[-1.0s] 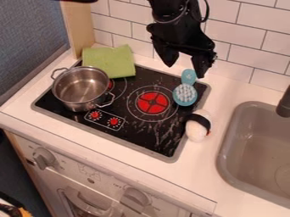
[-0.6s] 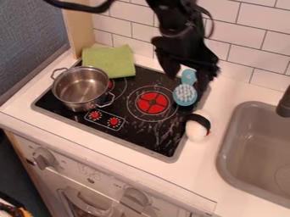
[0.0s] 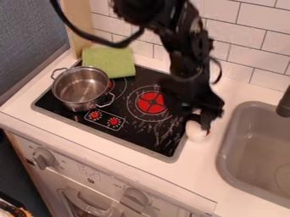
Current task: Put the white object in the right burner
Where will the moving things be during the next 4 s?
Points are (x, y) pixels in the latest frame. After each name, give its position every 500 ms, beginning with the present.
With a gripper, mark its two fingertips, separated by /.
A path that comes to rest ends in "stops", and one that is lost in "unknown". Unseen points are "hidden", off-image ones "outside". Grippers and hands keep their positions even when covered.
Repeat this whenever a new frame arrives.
white toy sushi: (198, 125) (199, 126) (203, 128) (211, 113) (222, 87) (178, 52) (155, 58) (143, 73) (143, 90)
black robot gripper: (177, 117)/(207, 129) (184, 136)/(205, 147) (188, 138)/(208, 148) (196, 123)/(216, 134) (207, 97)/(227, 109) (165, 63)/(184, 71) (141, 69)/(160, 77) (130, 84)/(148, 92) (130, 101)/(147, 108)

